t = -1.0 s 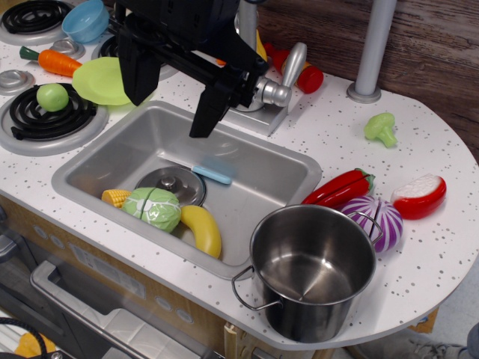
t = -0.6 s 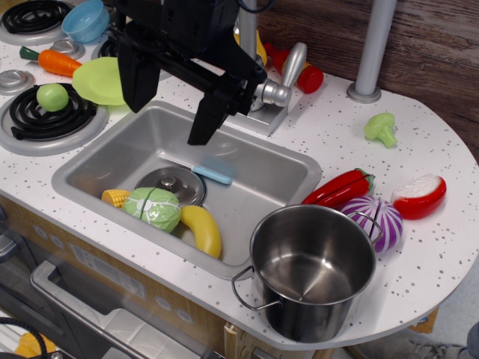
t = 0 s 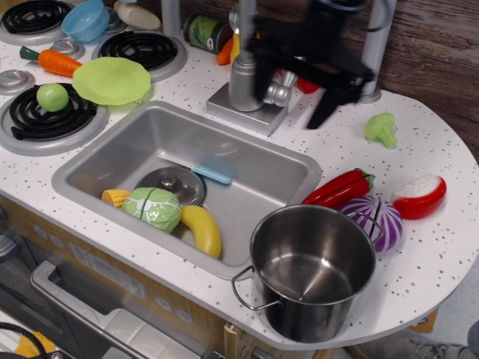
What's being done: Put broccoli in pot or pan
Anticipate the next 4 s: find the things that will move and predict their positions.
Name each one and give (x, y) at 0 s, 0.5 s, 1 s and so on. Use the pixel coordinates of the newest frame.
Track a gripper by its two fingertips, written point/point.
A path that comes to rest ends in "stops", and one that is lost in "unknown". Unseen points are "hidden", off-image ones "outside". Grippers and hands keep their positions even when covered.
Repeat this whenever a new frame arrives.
green toy broccoli: (381, 129) (381, 129) (381, 129) (381, 129) (382, 129) (373, 127) (362, 127) (363, 131) (366, 122)
black robot gripper: (259, 99)/(311, 127) (329, 85)/(376, 105) (361, 101)/(404, 118) (359, 115)/(401, 132) (352, 126)/(392, 143) (355, 125)/(391, 140) (358, 123)/(379, 133) (363, 129)/(378, 136) (362, 118)/(379, 125)

